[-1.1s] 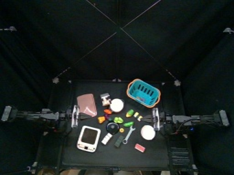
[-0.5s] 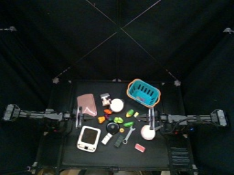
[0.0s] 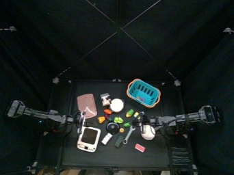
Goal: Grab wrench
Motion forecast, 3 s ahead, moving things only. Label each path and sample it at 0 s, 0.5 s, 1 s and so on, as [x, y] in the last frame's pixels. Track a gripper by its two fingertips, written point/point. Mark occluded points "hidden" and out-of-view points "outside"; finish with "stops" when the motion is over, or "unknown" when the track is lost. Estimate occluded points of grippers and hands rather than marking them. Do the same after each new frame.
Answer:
robot's right gripper: [130, 125]/[130, 125] [129, 133]/[129, 132] [130, 138]/[128, 131] [129, 138]/[126, 131] [130, 139]/[128, 132] [130, 138]/[128, 134] [130, 138]/[129, 134]

